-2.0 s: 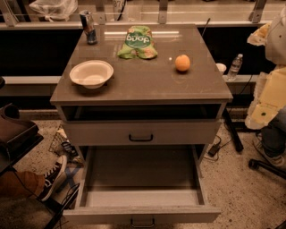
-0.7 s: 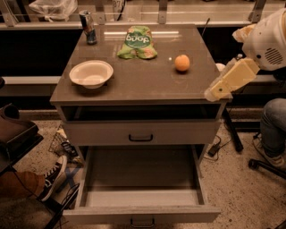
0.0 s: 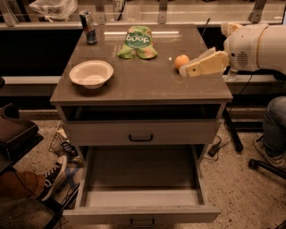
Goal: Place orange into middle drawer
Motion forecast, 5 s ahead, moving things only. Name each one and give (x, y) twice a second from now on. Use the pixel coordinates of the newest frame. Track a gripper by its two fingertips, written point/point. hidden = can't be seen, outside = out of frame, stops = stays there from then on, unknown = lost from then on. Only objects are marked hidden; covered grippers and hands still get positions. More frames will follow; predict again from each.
orange: (182, 63) (182, 63) (182, 63) (182, 63) (182, 63) (180, 62) (172, 63) (170, 62) (168, 57) (178, 56) (187, 54)
robot gripper with yellow fingers: (182, 73)/(181, 68) (176, 67)/(176, 62) (167, 65)/(168, 61) (160, 63)/(161, 59) (157, 64)/(160, 59) (157, 68)/(170, 61) (161, 68)/(171, 61) (161, 66)/(169, 59) (158, 61)/(167, 55) (166, 61)/(175, 52) (174, 61)/(184, 50)

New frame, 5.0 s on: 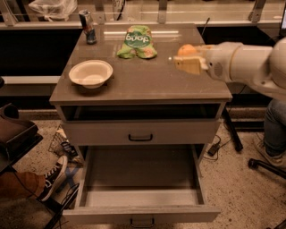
orange: (187, 54) (209, 83) (213, 98) (203, 103) (185, 123) (173, 142) (168, 149) (148, 163) (134, 171) (127, 176) (126, 178)
robot gripper with yellow fingers: (174, 61)/(184, 50) (196, 91)/(206, 77) (200, 107)/(210, 92) (191, 111)/(200, 97) (175, 130)/(183, 117) (164, 150)/(171, 137) (161, 157)/(167, 143) (141, 170)/(146, 158) (128, 178)/(133, 167) (121, 182)/(126, 172) (120, 184)/(125, 174)

